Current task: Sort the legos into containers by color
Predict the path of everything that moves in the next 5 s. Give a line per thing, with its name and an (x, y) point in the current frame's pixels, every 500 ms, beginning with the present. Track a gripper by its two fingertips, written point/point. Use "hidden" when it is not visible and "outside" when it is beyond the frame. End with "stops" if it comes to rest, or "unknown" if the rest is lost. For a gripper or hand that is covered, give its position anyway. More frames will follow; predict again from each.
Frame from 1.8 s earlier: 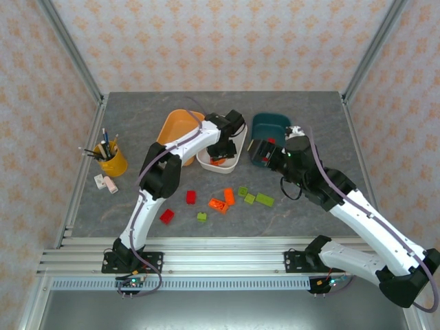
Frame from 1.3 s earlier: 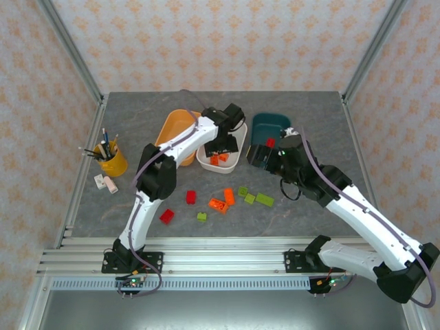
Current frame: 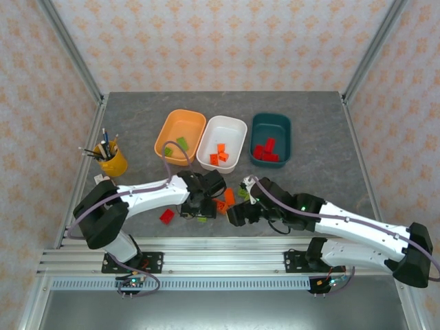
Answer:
small green lego brick: (201, 217) (199, 194) (196, 171) (182, 150) (186, 151) (188, 153) (188, 153) (188, 153) (188, 153) (188, 153) hidden
robot's left gripper: (192, 214)/(210, 215) (199, 215)/(208, 216) (198, 180)/(206, 179) (178, 151)/(185, 148) (182, 152)/(189, 149) (180, 153)/(190, 149) (166, 140)/(183, 131) (130, 195)/(149, 182) (127, 214)/(145, 201) (140, 209)/(157, 197) (187, 169)/(205, 161)
robot's right gripper: (230, 212)/(248, 203) (231, 209)/(249, 201) (234, 186)/(255, 181) (225, 154)/(247, 156) (224, 158)/(246, 160) (221, 162)/(242, 164) (218, 168)/(240, 166) (186, 198)/(207, 191) (183, 197)/(198, 197) (194, 186)/(202, 186) (265, 145)/(272, 147)

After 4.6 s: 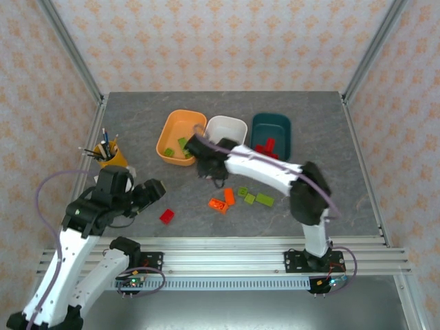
long orange lego brick: (218, 206) (218, 206) (218, 206) (218, 206) (218, 206) (218, 206) (217, 198) (226, 146) (228, 137) (228, 142) (228, 144)
robot's left gripper: (146, 202)/(163, 190) (196, 162)/(214, 155) (210, 153)/(229, 147) (202, 172)/(221, 165) (204, 206)/(217, 193) (211, 212)/(219, 197) (214, 205)/(218, 198) (220, 138)/(226, 133) (223, 143)/(230, 141) (218, 140)/(233, 137) (186, 148)/(203, 142)
robot's right gripper: (206, 172)/(214, 173) (269, 149)/(276, 150) (274, 155)/(281, 156) (270, 147)/(283, 150) (258, 169)/(273, 169) (263, 182)/(278, 182) (262, 184)/(277, 184) (254, 162)/(271, 164) (254, 148)/(272, 153) (256, 157)/(273, 162) (239, 177)/(256, 175)

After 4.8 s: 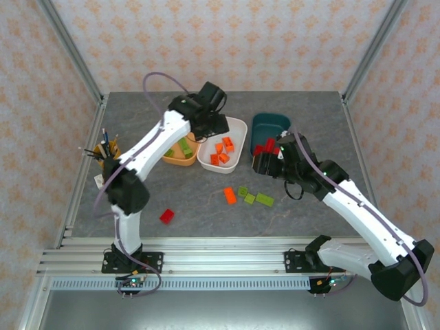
red lego brick: (166, 217) hidden hidden hidden hidden hidden (267, 129) stops
robot's left gripper: (206, 134)/(222, 130) (143, 182)/(161, 173) (101, 209)/(118, 197) (96, 212)/(113, 199) (100, 212)/(116, 199) (159, 190)/(175, 181) (200, 161)/(216, 154) (208, 160)/(224, 154) (217, 170)/(233, 165) (248, 190)/(264, 186) (262, 202)/(274, 191)
robot's right gripper: (257, 162)/(274, 165) (194, 208)/(210, 198) (162, 229)/(179, 211) (161, 223)/(174, 210) (167, 217)/(176, 209) (223, 144)/(234, 142) (264, 129)/(274, 132) (261, 130)/(275, 133) (268, 113)/(284, 118) (288, 182)/(304, 188) (294, 192)/(310, 196)

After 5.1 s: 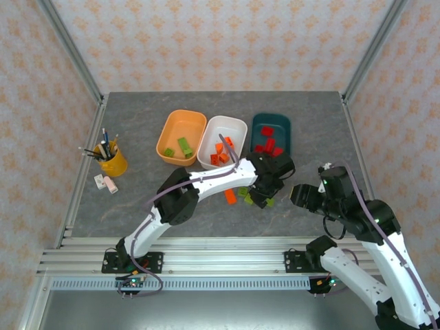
long green lego brick: (265, 200) (265, 200) (265, 199) (265, 199) (213, 135) (192, 131) (186, 133) stops
robot's left gripper: (264, 203)/(274, 192) (266, 206)/(273, 194) (264, 203)/(269, 194) (265, 199)/(270, 193) (242, 161)/(248, 156) (183, 132)/(190, 128) (183, 136)/(192, 133) (177, 128)/(191, 123) (157, 164)/(174, 157) (151, 185)/(168, 177) (154, 186)/(171, 178)
robot's right gripper: (295, 193)/(311, 197) (295, 193)/(313, 198) (296, 192)/(314, 198) (296, 192)/(314, 198) (285, 170)/(302, 175) (235, 138)/(251, 143) (225, 135)/(240, 142) (223, 160)/(240, 160) (218, 190)/(234, 186) (220, 196)/(233, 191) (221, 197)/(231, 194)

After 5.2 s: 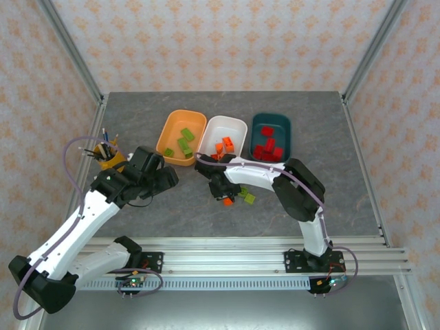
long orange lego brick: (226, 198) (223, 164) (218, 129) (217, 132) stops
small green lego brick: (242, 192) (242, 192) (242, 192) (242, 192) (242, 192) (242, 192) (241, 191) (238, 190) (234, 186) (210, 163) (186, 140)
robot's left gripper: (156, 186)/(173, 178) (162, 181)/(179, 173) (171, 161)/(188, 152) (170, 160)/(187, 152) (184, 170)/(202, 163) (237, 186)/(255, 186) (234, 188)/(250, 191) (233, 187)/(244, 189) (234, 185)/(241, 186) (189, 132)/(196, 131) (171, 129)/(178, 127)
robot's right gripper: (223, 196)/(230, 194) (220, 161)/(226, 160) (217, 124)/(222, 126) (213, 127)/(223, 132) (227, 116)/(240, 121) (266, 185)/(283, 189) (274, 202)/(292, 208) (275, 203)/(292, 210) (271, 201)/(289, 208) (241, 181)/(257, 184) (218, 153)/(234, 157)

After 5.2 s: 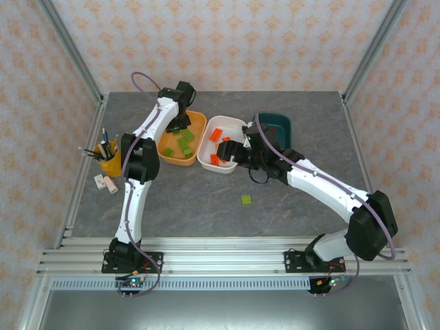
small green lego brick: (246, 199) (246, 199) (246, 199) (246, 199) (246, 199) (246, 199) (245, 198) (236, 189) (205, 153) (192, 134) (192, 128)
robot's left gripper: (171, 131)/(177, 129) (171, 134)/(179, 133) (172, 131)/(184, 129) (207, 169)/(225, 166) (229, 199)/(248, 197) (240, 200)/(255, 199) (242, 201)/(250, 201) (237, 190)/(244, 190) (202, 153)/(209, 151) (184, 129)/(190, 127) (191, 129)/(197, 126)
robot's right gripper: (219, 151)/(236, 156) (223, 148)/(239, 154) (227, 151)/(243, 156) (258, 180)/(277, 182) (275, 208)/(294, 216) (275, 211)/(294, 219) (275, 211)/(293, 219) (268, 206)/(285, 213) (241, 177)/(257, 184) (219, 147)/(234, 154) (220, 139)/(235, 147)

